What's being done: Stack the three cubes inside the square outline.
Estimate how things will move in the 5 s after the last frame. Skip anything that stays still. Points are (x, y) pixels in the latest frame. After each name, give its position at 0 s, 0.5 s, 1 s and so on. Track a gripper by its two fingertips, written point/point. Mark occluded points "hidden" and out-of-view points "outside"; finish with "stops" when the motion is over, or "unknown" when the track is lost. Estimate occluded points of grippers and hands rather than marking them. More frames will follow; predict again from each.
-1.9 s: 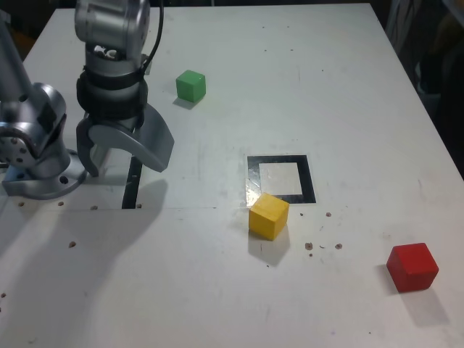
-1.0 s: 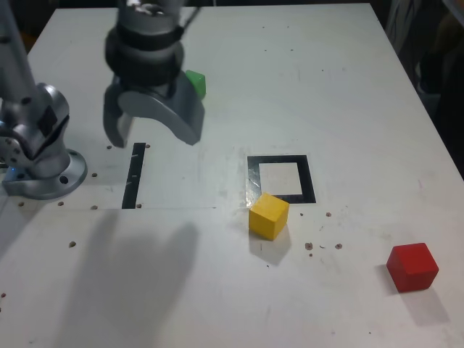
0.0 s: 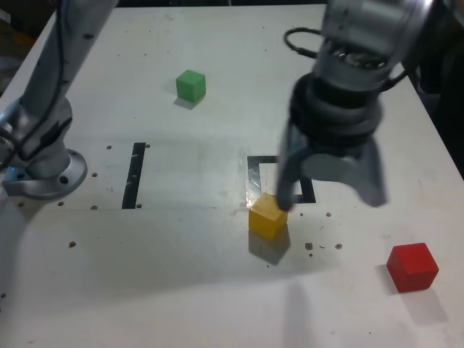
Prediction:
red cube: (413, 268) (413, 268) (413, 268) (412, 267) (408, 265) (402, 258) (369, 225) (302, 178) (235, 131) (258, 151) (274, 164)
gripper: (367, 211)/(293, 197) outside/(386, 231) (463, 266)/(379, 259) (448, 277)/(377, 270) (414, 280)/(380, 277) (402, 272)/(387, 271) (364, 224)/(352, 222) (286, 136)/(274, 133) (239, 137)/(228, 136) (262, 154)/(252, 153) (275, 172)/(265, 172)

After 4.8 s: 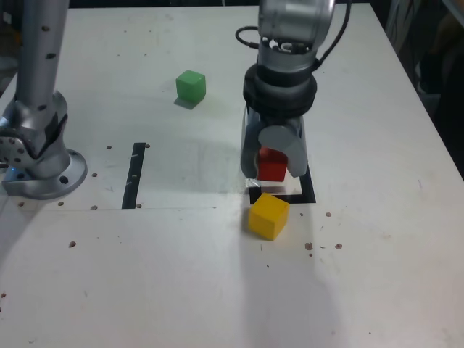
red cube: (273, 162) (275, 167) (278, 172) (278, 170) (278, 170) hidden hidden hidden (278, 170) stops
yellow cube: (269, 216) (269, 216) (269, 216) (269, 216) (269, 216) (269, 216) (268, 217) (267, 200) (266, 169) (267, 142) (275, 144)
gripper: (271, 169)/(261, 168) (277, 177)/(264, 176) (318, 180)/(262, 175) (318, 161)/(253, 157) (303, 196)/(237, 168) (300, 231)/(246, 202) (284, 234)/(247, 213) (264, 237)/(252, 231) (265, 202)/(257, 199) (263, 155)/(255, 155) (269, 158)/(260, 158)

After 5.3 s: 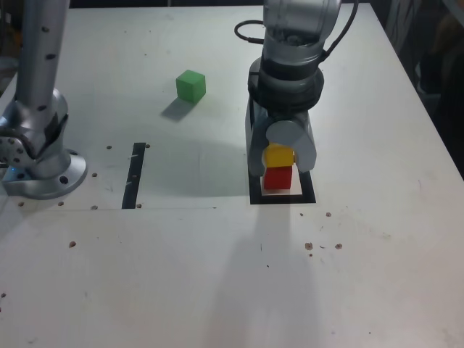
green cube: (191, 86) (191, 86) (191, 86) (191, 86) (191, 86) (191, 86) (191, 86) (191, 87) (188, 87) (188, 82) (201, 63)
gripper: (275, 166)/(266, 165) (303, 167)/(266, 165) (321, 156)/(256, 152) (246, 88)/(181, 83) (235, 63)/(179, 54) (208, 84)/(160, 61) (210, 98)/(166, 74) (202, 105)/(169, 89) (189, 98)/(173, 91) (185, 95)/(175, 91) (197, 77)/(186, 74)

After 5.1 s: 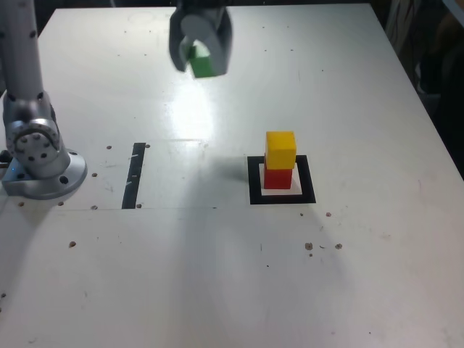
green cube: (203, 61) (236, 68) (263, 98) (268, 112) (270, 119) (274, 128) (279, 131) (281, 133) stops
gripper: (205, 70)/(194, 68) (245, 82)/(232, 81) (264, 109)/(251, 107) (269, 122)/(256, 119) (269, 128)/(256, 125) (273, 138)/(260, 135) (306, 147)/(262, 137) (319, 150)/(258, 134) (318, 144)/(256, 127) (272, 99)/(203, 83) (213, 136)/(149, 121)

